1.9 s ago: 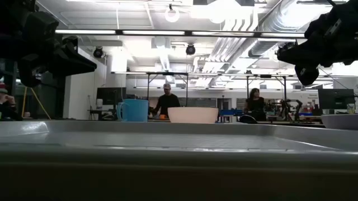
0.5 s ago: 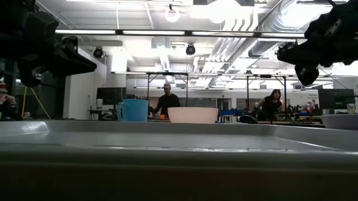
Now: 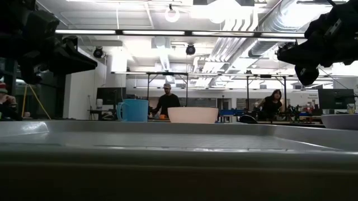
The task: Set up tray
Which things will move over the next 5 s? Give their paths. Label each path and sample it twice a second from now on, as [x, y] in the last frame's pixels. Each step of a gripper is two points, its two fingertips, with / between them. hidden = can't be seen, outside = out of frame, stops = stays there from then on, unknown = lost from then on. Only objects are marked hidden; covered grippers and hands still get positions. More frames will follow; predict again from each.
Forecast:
robot's left gripper: [97, 65]/[94, 67] [101, 57]/[101, 55] [101, 58]/[101, 57] [101, 59]/[101, 57] [101, 52]/[102, 50] [97, 23]/[97, 21] [101, 22]/[102, 20] [99, 59]/[100, 60] [109, 98]/[112, 98] [130, 82]/[132, 83] [122, 70]/[121, 71]
robot's right gripper: [278, 59]/[278, 59] [278, 59]/[278, 59] [278, 59]/[278, 59] [278, 57]/[278, 57] [275, 35]/[275, 35] outside outside [249, 17]/[249, 17] [248, 23]/[248, 23] [250, 27]/[250, 27] [250, 27]/[250, 27]

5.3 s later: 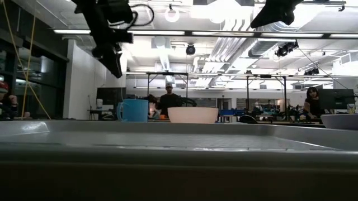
blue mug: [134, 112] [134, 112] [134, 112] [134, 112] [134, 112] [133, 110] [132, 106] [131, 102] [138, 90] [157, 67] [182, 49]
robot's left gripper: [121, 75]/[120, 77] [129, 85]/[136, 84] [130, 92]/[136, 93] [129, 96]/[134, 98] [129, 101]/[134, 104] [131, 103]/[134, 104] [133, 103]/[133, 103] [131, 96]/[131, 96] [139, 79]/[139, 78] [156, 65]/[156, 64] [180, 33]/[180, 33]

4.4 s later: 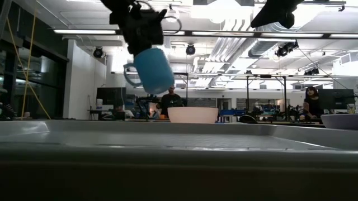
blue mug: [152, 71] [177, 52] [202, 53] [224, 73] [237, 81] [237, 94] [240, 101] [251, 94] [246, 102] [251, 110] [253, 109]
robot's left gripper: [153, 67]/[153, 67] [176, 36]/[176, 35] [202, 49]/[202, 49] [219, 69]/[219, 68] [230, 74]/[230, 74] [231, 82]/[231, 81] [233, 87]/[234, 86] [244, 82]/[244, 81] [240, 88]/[241, 87] stops
robot's right gripper: [250, 27]/[250, 27] [250, 27]/[250, 27] [260, 8]/[260, 8] outside outside outside stops

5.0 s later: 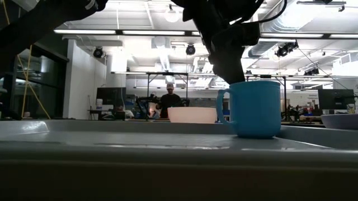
robot's left gripper: [240, 90]/[242, 86] [238, 60]/[240, 53] [202, 15]/[203, 10] outside [138, 9]/[137, 1] [130, 14]/[129, 3] [130, 12]/[127, 0] [129, 9]/outside stops
robot's right gripper: outside outside [291, 1]/[291, 1] outside [300, 0]/[300, 0] [292, 15]/[292, 15] [315, 21]/[315, 21] [310, 39]/[310, 39] [330, 82]/[330, 82] [343, 87]/[343, 87] [331, 82]/[327, 93]

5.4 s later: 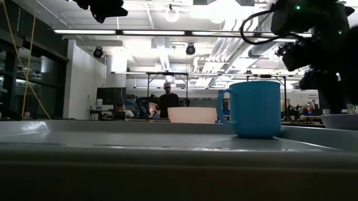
blue mug: [253, 109] [253, 109] [252, 109] [235, 109] [209, 109] [199, 109] stops
purple plate: [350, 123] [350, 123] [350, 125] [342, 119] [329, 108] [304, 46] [239, 5] [147, 6] [77, 22] [58, 55] [59, 66]
gray tray: [179, 154] [179, 154] [178, 154] [167, 154] [149, 154] [143, 154] stops
robot's left gripper: [127, 13]/[121, 2] [127, 13]/[121, 3] [126, 14]/[120, 5] [126, 14]/[120, 5] [126, 14]/[120, 3] [127, 12]/[121, 2] [126, 9]/outside outside outside stops
robot's right gripper: [356, 109]/[338, 115] [352, 126]/[334, 130] [350, 137]/[339, 137] [357, 136]/[357, 136] outside [312, 47]/[312, 47] [232, 22]/[232, 22] [160, 28]/[160, 28] [111, 44]/[111, 44] [119, 72]/[119, 72] [122, 81]/[122, 81]

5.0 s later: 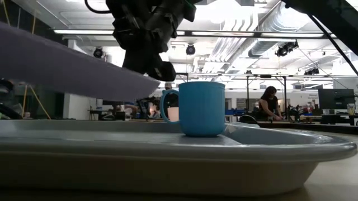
pink bowl: [193, 117] [193, 117] [193, 117] [193, 117] [193, 117] [193, 117] [193, 117] [194, 115] [195, 104] [179, 64] [154, 28]
purple plate: [59, 66] [67, 74] [70, 107] [66, 121] [70, 124] stops
robot's right gripper: [122, 81]/[122, 81] [131, 85]/[131, 85] [130, 84]/[132, 86] [134, 83]/[138, 88] [154, 79]/[157, 81] [182, 95]/[187, 99] [190, 114]/[195, 116] [195, 117]/[196, 117] [191, 99]/[191, 99] [169, 47]/[169, 47] outside

